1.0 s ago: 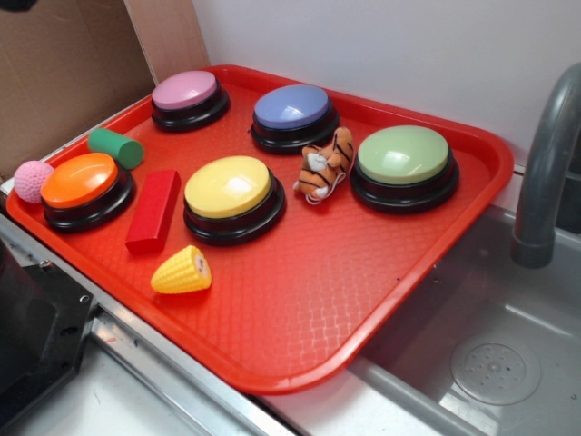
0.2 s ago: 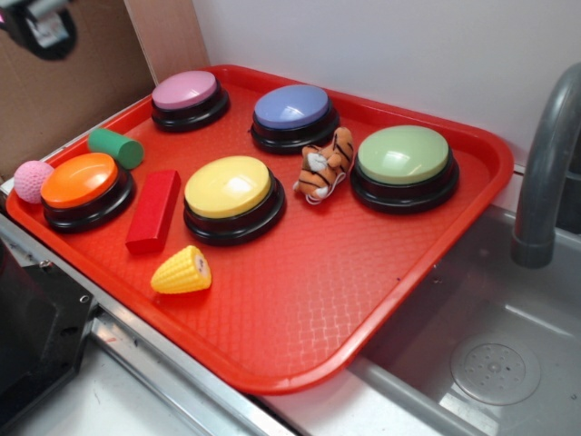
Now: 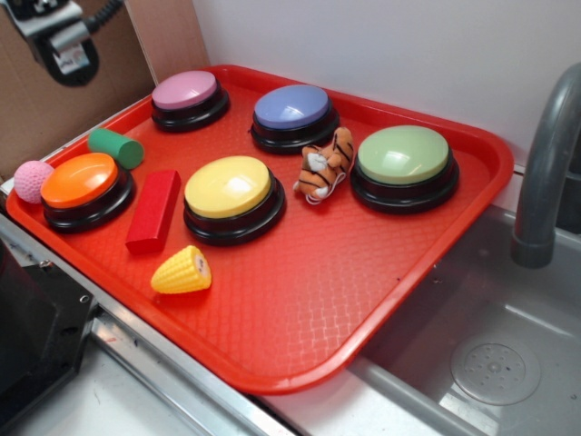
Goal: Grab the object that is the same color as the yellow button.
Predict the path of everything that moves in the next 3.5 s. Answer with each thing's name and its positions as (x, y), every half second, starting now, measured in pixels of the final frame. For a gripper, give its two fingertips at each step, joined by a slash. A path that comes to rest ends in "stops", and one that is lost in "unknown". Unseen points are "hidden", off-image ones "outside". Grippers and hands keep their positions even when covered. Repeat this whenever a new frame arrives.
yellow toy corn: (184, 272) (184, 272) (184, 272) (184, 272) (185, 273) (184, 268) (181, 231) (186, 136)
robot's right gripper: (64, 46)/(93, 70) (118, 111)/(143, 145) (172, 178)/(195, 225) (180, 236)/(204, 285) (191, 262)/(218, 305) (195, 270)/(223, 305) (191, 216)/(226, 240) (201, 102)/(242, 115)

